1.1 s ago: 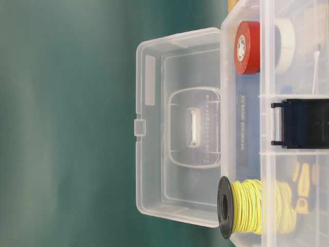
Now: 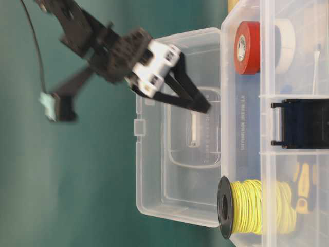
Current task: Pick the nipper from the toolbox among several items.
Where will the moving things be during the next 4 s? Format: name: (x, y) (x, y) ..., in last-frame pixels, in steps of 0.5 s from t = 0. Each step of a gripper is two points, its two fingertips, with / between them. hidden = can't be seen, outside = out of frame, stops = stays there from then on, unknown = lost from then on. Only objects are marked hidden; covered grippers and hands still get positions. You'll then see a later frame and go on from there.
blue-handled nipper: (292, 130) (292, 130) (292, 130) (250, 127) (187, 126) (258, 127) hidden hidden hidden
black robot gripper: (209, 109)/(206, 111) (290, 124)/(283, 125) (301, 136)/(291, 136) (253, 125)/(248, 125) (186, 121)/(182, 120) outside outside outside (143, 51)/(137, 61)

